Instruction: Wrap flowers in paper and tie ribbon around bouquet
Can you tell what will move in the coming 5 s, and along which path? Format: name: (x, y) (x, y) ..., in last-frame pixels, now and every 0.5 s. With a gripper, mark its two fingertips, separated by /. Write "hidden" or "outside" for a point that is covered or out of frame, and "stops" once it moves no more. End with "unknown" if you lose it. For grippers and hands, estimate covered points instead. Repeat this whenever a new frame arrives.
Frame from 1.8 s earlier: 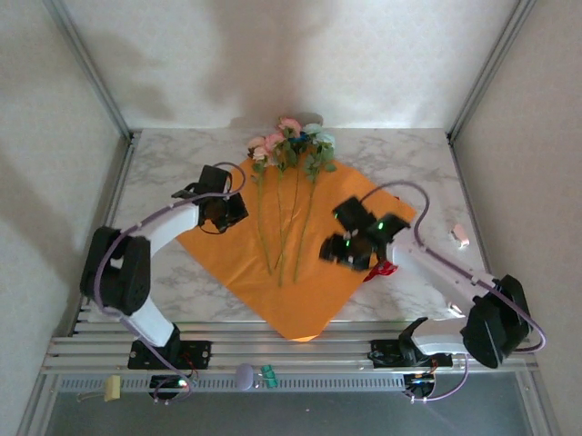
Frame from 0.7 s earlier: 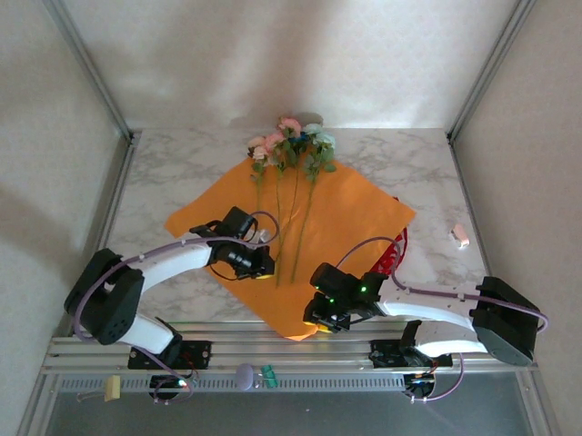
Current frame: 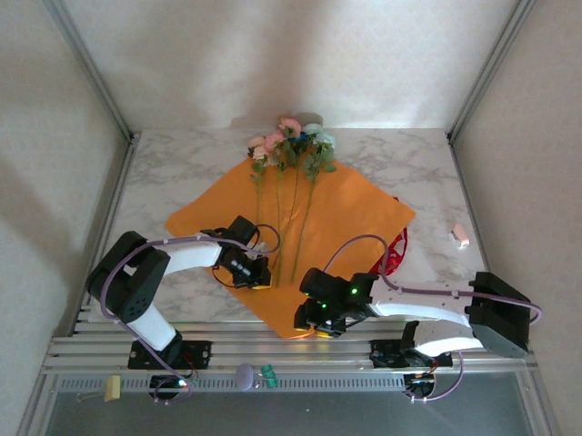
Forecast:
robot's left gripper: (269, 286)/(269, 286) (269, 286)/(269, 286) (263, 272)/(268, 271) (255, 252)/(263, 250) (257, 278)/(262, 276) (248, 284)/(249, 284) (249, 281)/(250, 280) stops
robot's right gripper: (299, 328)/(317, 333) (301, 322)/(302, 323) (307, 293)/(308, 293) (305, 271)/(305, 272) (304, 260)/(305, 263) (316, 246)/(327, 259) (295, 276)/(301, 278) (304, 271)/(319, 276) (316, 279)/(327, 287) (322, 275)/(323, 275) (325, 269)/(330, 278)

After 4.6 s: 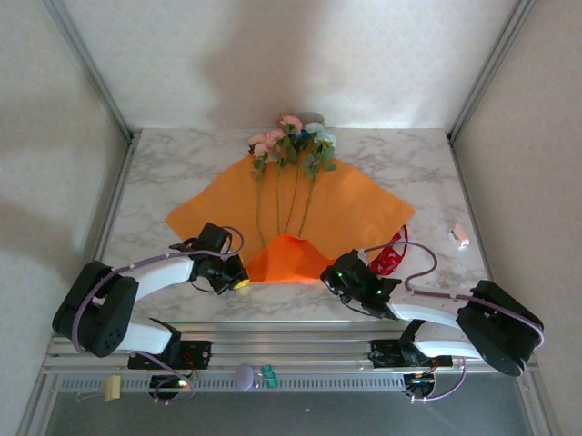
robot's left gripper: (245, 281)/(246, 280) (245, 280)/(246, 280) (239, 277)/(250, 266) (284, 274)/(289, 269) (291, 275)/(294, 273) (291, 275)/(294, 273) (292, 273)/(295, 271) (292, 273)/(294, 272) (292, 274)/(293, 273) (291, 274)/(293, 272) (279, 279)/(287, 271)
robot's right gripper: (324, 274)/(324, 275) (327, 270)/(331, 276) (337, 273)/(337, 274) (342, 279)/(342, 279) (337, 270)/(343, 280) (303, 285)/(307, 287) (296, 268)/(299, 271) (312, 278)/(314, 280) (335, 283)/(337, 286) (352, 286)/(353, 287) (325, 266)/(326, 266)

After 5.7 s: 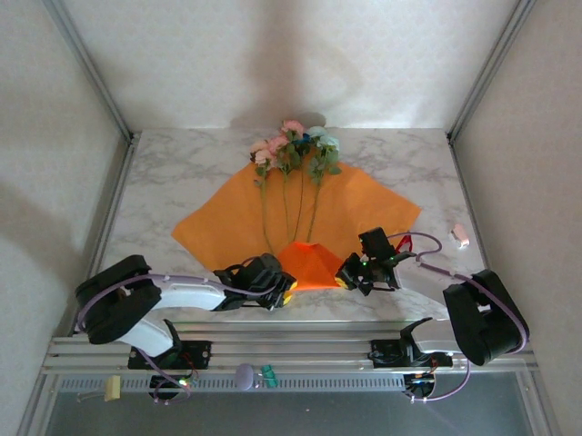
robot's left gripper: (290, 292)/(294, 284) (291, 285)/(291, 285) (269, 287)/(272, 283) (262, 289)/(266, 279) (250, 285)/(254, 277) (247, 283)/(247, 283) (209, 279)/(215, 267) (168, 256)/(182, 237) (175, 245)/(188, 232) (173, 227)/(186, 214) (178, 214)/(194, 206)
robot's right gripper: (337, 280)/(337, 280) (337, 280)/(337, 280) (336, 280)/(336, 280) (335, 279)/(336, 280) (335, 279)/(336, 279) (335, 279)/(336, 279) (336, 279)/(336, 279) (327, 256)/(331, 258) (289, 271)/(292, 272) (286, 272)/(286, 272) (286, 274)/(287, 274)

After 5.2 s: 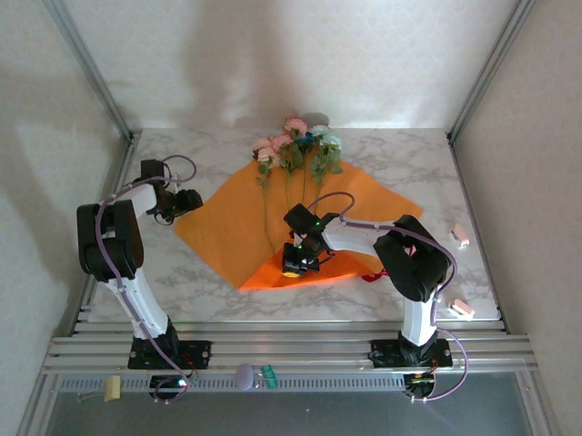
orange wrapping paper: (298, 223) (299, 223) (302, 222) (310, 218) (317, 213) (317, 213) (318, 213) (327, 215) stops
robot's left gripper: (183, 213)/(199, 205) (189, 212)/(199, 206) (197, 209)/(197, 209) (217, 176)/(217, 176) (222, 168)/(222, 168) (221, 172)/(221, 172) (237, 161)/(237, 160) (288, 169)/(288, 169) (306, 170)/(306, 170) (310, 168)/(310, 168) (311, 170)/(311, 170)
robot's right gripper: (286, 274)/(286, 274) (285, 274)/(286, 274) (286, 273)/(286, 273) (286, 272)/(287, 273) (285, 272)/(286, 272) (281, 281)/(281, 281) (276, 282)/(276, 282) (279, 281)/(282, 281) (300, 275)/(306, 277) (284, 262)/(303, 265) (291, 265)/(295, 265)

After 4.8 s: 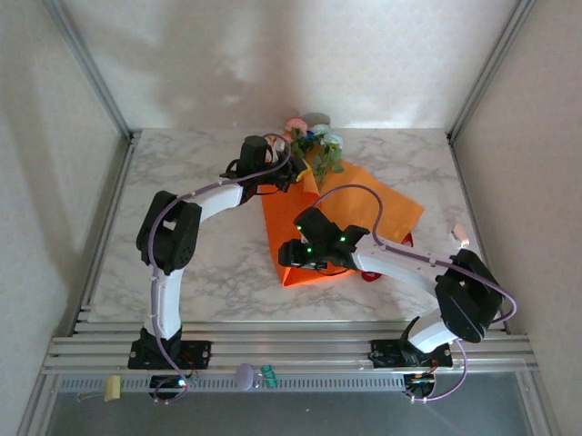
robot's left gripper: (311, 170)/(311, 170) (305, 175)/(312, 165) (277, 201)/(285, 194) (305, 242)/(308, 239) (303, 258)/(305, 256) (292, 255)/(301, 249) (296, 290)/(303, 286) (302, 291)/(303, 290) (298, 282)/(307, 276) (299, 275)/(300, 275) (293, 259)/(293, 259)
robot's right gripper: (282, 260)/(297, 262) (300, 268)/(301, 268) (314, 274)/(314, 274) (318, 278)/(318, 278) stops

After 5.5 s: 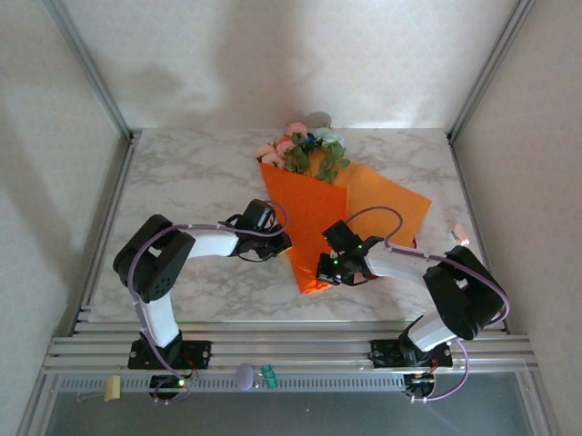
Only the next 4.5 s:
robot's left gripper: (289, 246)/(290, 246) (286, 232)/(286, 232) (284, 221)/(284, 221) (282, 210)/(283, 209) (270, 189)/(270, 189) (269, 183)/(275, 176) (272, 180)/(274, 178) (269, 181)/(273, 177) (272, 211)/(284, 202) (299, 234)/(307, 228)

